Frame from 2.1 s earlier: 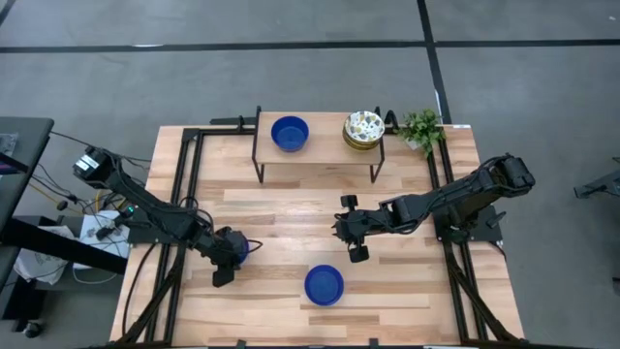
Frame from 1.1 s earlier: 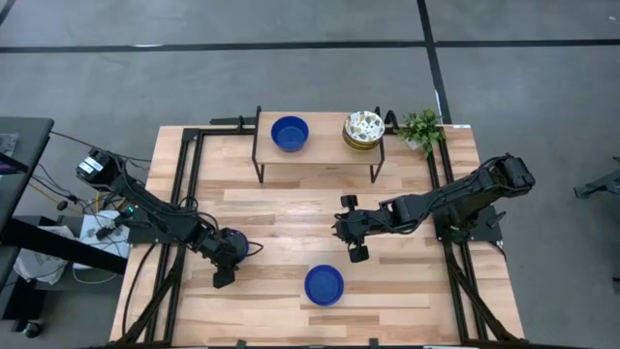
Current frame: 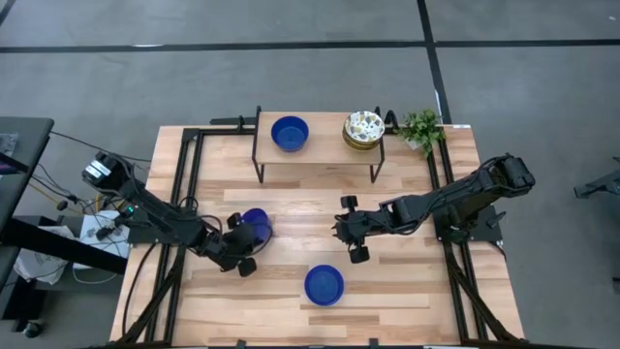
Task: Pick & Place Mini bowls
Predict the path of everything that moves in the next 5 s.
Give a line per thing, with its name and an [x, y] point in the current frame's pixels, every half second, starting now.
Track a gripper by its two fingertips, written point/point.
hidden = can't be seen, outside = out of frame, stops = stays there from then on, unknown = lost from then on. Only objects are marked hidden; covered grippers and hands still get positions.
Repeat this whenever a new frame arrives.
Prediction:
blue mini bowl: [254, 227] [274, 215] [285, 139] [287, 126] [288, 119] [287, 124] stops
robot's left gripper: [264, 242]/[264, 242] [283, 234]/[283, 234] [298, 156]/[298, 156] [299, 124]/[299, 124] [304, 134]/[304, 134] [299, 134]/[300, 135] [298, 132]/[301, 137] [303, 142]/[306, 148] [303, 199]/[303, 206] [305, 250]/[303, 258] [309, 268]/[306, 275]
robot's right gripper: [334, 234]/[333, 229] [334, 233]/[333, 228] [329, 233]/[328, 228] [330, 233]/[330, 228] [332, 233]/[331, 228] [332, 233]/[331, 228] [332, 233]/[331, 228] [333, 236]/[332, 230] [338, 255]/[336, 250] [341, 263]/[340, 258] [359, 268]/[358, 263]

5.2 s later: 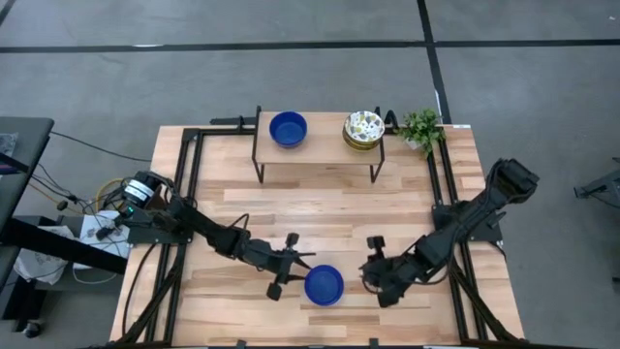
blue mini bowl: [324, 285] [324, 285] [321, 282] [312, 276] [301, 269] stops
robot's left gripper: [313, 271]/[310, 279] [308, 272]/[305, 281] [293, 265]/[291, 274] [293, 260]/[292, 269] [293, 261]/[292, 270] [293, 257]/[292, 266] [299, 239]/[300, 247] [300, 250]/[301, 258] [301, 249]/[301, 257] [301, 249]/[301, 257] [303, 245]/[304, 253]
robot's right gripper: [361, 274]/[360, 269] [356, 307]/[353, 302] [347, 309]/[344, 304] [335, 291]/[332, 286] [313, 255]/[312, 250] [321, 265]/[320, 262] [344, 297]/[343, 297] [342, 294]/[342, 294] [345, 299]/[345, 299] stops

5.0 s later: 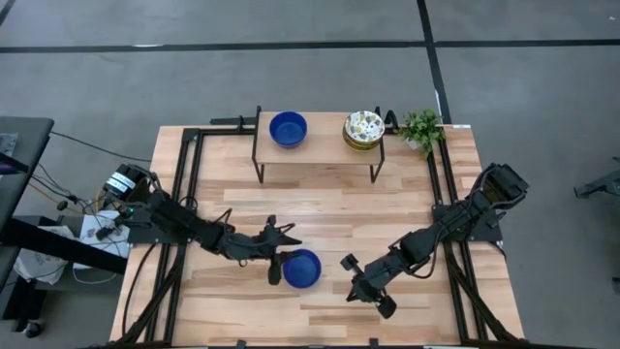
robot's left gripper: [303, 245]/[304, 253] [304, 227]/[304, 234] [302, 224]/[303, 231] [302, 224]/[303, 231] [302, 224]/[303, 231] [302, 224]/[303, 231] [302, 232]/[303, 239] [311, 240]/[311, 247] [310, 238]/[310, 245] [317, 250]/[317, 258] [303, 258]/[303, 266]
robot's right gripper: [348, 300]/[348, 300] [326, 278]/[326, 278] [325, 271]/[325, 271] [331, 274]/[331, 274] [330, 274]/[330, 274] [327, 274]/[327, 274] [330, 279]/[330, 279] [334, 280]/[334, 280] [330, 270]/[330, 270] [340, 280]/[340, 280] [358, 297]/[358, 297]

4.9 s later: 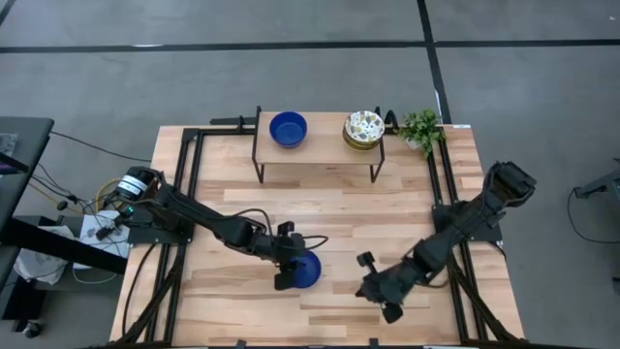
robot's right gripper: [356, 294]/[356, 294] [366, 307]/[366, 307] [370, 311]/[370, 311] stops

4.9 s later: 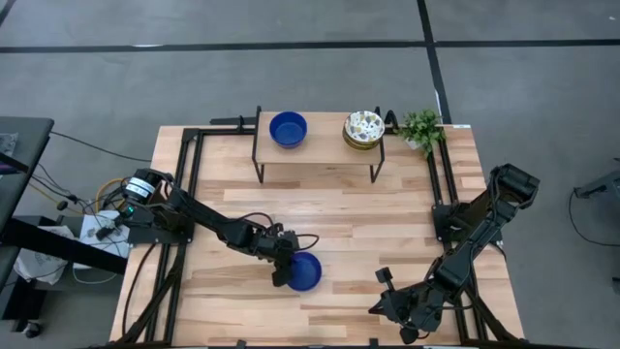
blue mini bowl: [302, 271] [295, 282] [299, 273] [296, 213] [292, 153] [290, 127] stops
robot's left gripper: [295, 256]/[296, 262] [299, 264]/[299, 264] [303, 256]/[303, 256] [305, 211]/[305, 211] [296, 142]/[296, 142] [273, 104]/[273, 104] [276, 110]/[276, 110] [276, 111]/[276, 112] [276, 112]/[280, 114] [275, 105]/[278, 108] [277, 110]/[279, 111]
robot's right gripper: [370, 311]/[370, 311] [370, 311]/[370, 311] [359, 299]/[359, 299] [342, 277]/[342, 277] [346, 268]/[346, 268] [346, 260]/[346, 260] [348, 266]/[347, 266] stops

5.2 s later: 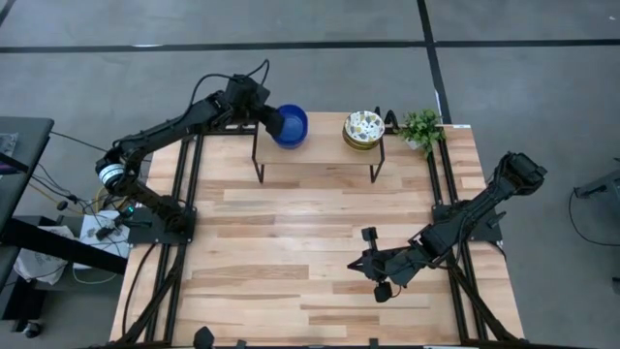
robot's left gripper: [277, 112]/[278, 112] [277, 113]/[278, 113] [276, 112]/[279, 114] [277, 108]/[281, 111] [286, 150]/[289, 155] [284, 181]/[284, 186] [284, 181]/[284, 186] [284, 180]/[284, 186] [284, 178]/[284, 184] [261, 213]/[260, 219] [250, 221]/[248, 227]
robot's right gripper: [348, 266]/[348, 266] [348, 266]/[348, 266] [348, 266]/[348, 266] [349, 266]/[349, 266] [348, 270]/[348, 270] [338, 249]/[338, 249] [340, 251]/[339, 251] [358, 245]/[358, 245] [392, 221]/[392, 221] [398, 221]/[398, 221] [397, 222]/[397, 222]

